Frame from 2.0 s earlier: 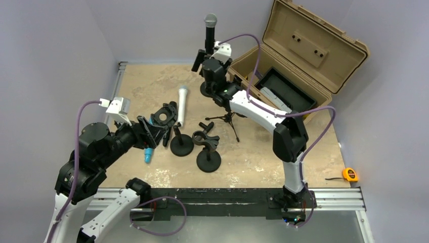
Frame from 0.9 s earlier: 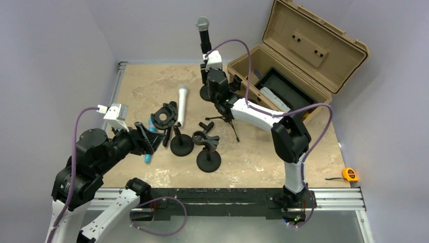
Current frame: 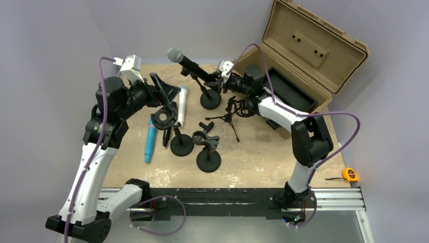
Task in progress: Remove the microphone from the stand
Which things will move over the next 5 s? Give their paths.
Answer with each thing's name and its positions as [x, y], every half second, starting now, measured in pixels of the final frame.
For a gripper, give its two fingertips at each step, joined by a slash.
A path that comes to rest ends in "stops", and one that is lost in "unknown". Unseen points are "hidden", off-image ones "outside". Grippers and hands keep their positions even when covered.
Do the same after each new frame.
black microphone with grey head: [194, 66] [203, 65] [204, 62] [205, 61] [207, 60] [209, 58] [216, 50] [230, 46] [228, 48] [206, 60] [191, 70]
tall black round-base microphone stand: [204, 87] [206, 86] [206, 85] [207, 84] [207, 83] [207, 82] [207, 81] stops
robot's left gripper: [164, 89]/[179, 88] [179, 69]/[189, 72] [187, 63]/[196, 73] [195, 58]/[199, 68] [198, 58]/[201, 67] [199, 61]/[200, 65] [197, 63]/[199, 67] [191, 57]/[200, 69] [177, 54]/[190, 61] [180, 78]/[197, 82] [184, 78]/[198, 83]
robot's right gripper: [205, 82]/[207, 76] [212, 80]/[214, 74] [212, 77]/[214, 71] [213, 75]/[215, 69] [213, 75]/[215, 69] [215, 76]/[217, 70] [218, 74]/[220, 68] [229, 66]/[234, 61] [230, 73]/[235, 68] [203, 92]/[207, 87] [190, 103]/[193, 98]

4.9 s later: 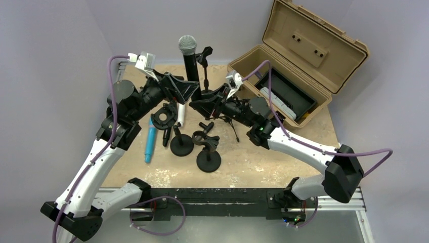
black microphone with grey head: [192, 69] [184, 74] [142, 77] [133, 116] [136, 120] [142, 123] [142, 125] [143, 126] [142, 126] stops
robot's left gripper: [184, 77]/[198, 82] [187, 82]/[193, 84] [135, 82]/[144, 81] [127, 116]/[134, 115] [133, 122]/[139, 121] [138, 126]/[146, 126] [137, 126]/[151, 125] [133, 111]/[149, 108] [137, 106]/[153, 103] stops
robot's right gripper: [191, 102]/[194, 97] [186, 107]/[189, 102] [193, 102]/[205, 88] [203, 100]/[216, 86] [208, 103]/[221, 89] [208, 103]/[221, 89] [207, 78]/[222, 74] [205, 50]/[218, 53] [203, 51]/[213, 55] [201, 53]/[208, 55] [203, 58]/[207, 59]

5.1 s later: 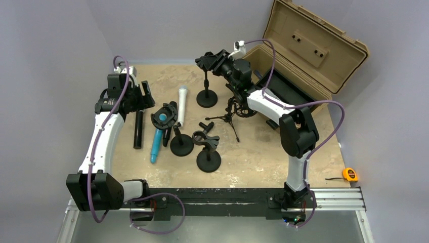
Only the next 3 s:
black microphone with grey head: [139, 126] [133, 127] [128, 128] [127, 128] [129, 128] [134, 127] [136, 126]
robot's left gripper: [138, 106]/[154, 102] [138, 107]/[154, 103] [138, 106]/[154, 102] [138, 106]/[154, 102] [132, 98]/[149, 94] [133, 86]/[152, 87] [132, 105]/[153, 119]
robot's right gripper: [203, 59]/[207, 60] [203, 62]/[207, 63] [203, 69]/[209, 71] [201, 68]/[213, 70] [214, 50]/[233, 50] [279, 50]/[302, 52] [315, 73]/[335, 72]

